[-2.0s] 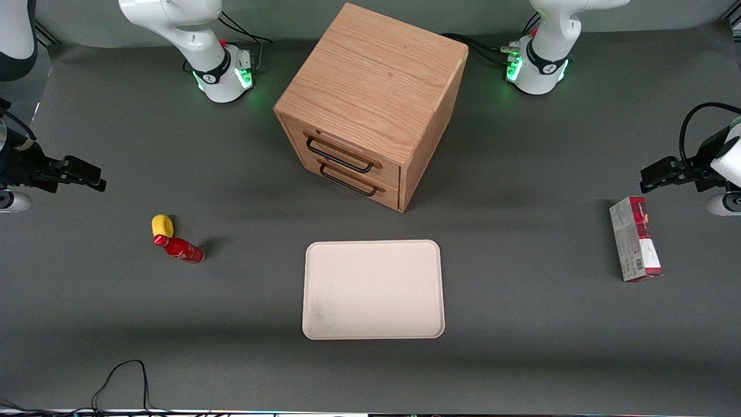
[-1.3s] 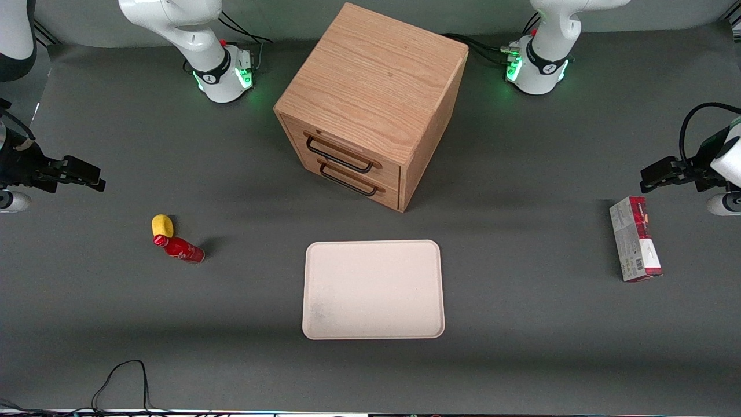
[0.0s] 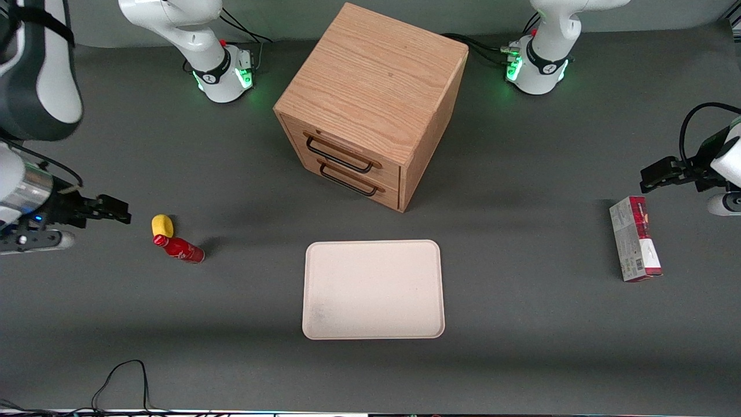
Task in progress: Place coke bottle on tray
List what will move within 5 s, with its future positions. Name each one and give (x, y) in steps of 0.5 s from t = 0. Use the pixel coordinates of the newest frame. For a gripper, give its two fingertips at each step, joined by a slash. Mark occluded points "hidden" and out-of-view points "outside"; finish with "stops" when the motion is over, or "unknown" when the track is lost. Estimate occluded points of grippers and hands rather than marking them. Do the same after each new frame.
red coke bottle: (181, 249) (181, 249) (181, 249) (181, 249) (181, 249) (183, 249) (153, 245) (176, 238) (210, 230) (246, 222) (295, 228)
gripper: (85, 223)/(126, 219) (123, 241)/(159, 238) (148, 241)/(181, 238) (149, 244)/(181, 241) (151, 245)/(182, 242) (163, 245)/(174, 244) (140, 245)/(152, 243) (62, 210)/(78, 207) (106, 218)/(123, 213) (229, 216)/(245, 209) (280, 218)/(294, 210)

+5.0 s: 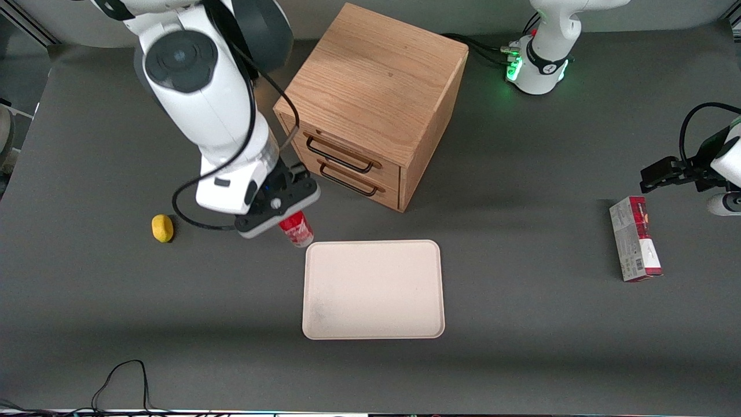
red coke bottle: (294, 226) (318, 286) (319, 293) (319, 299) stops
gripper: (279, 216)/(293, 208) (303, 280)/(315, 274) (310, 298)/(321, 292) (309, 299)/(323, 292) (297, 305)/(331, 287) (261, 269)/(301, 249) (156, 236)/(205, 223) (60, 208)/(107, 206) (48, 194)/(94, 193) stops

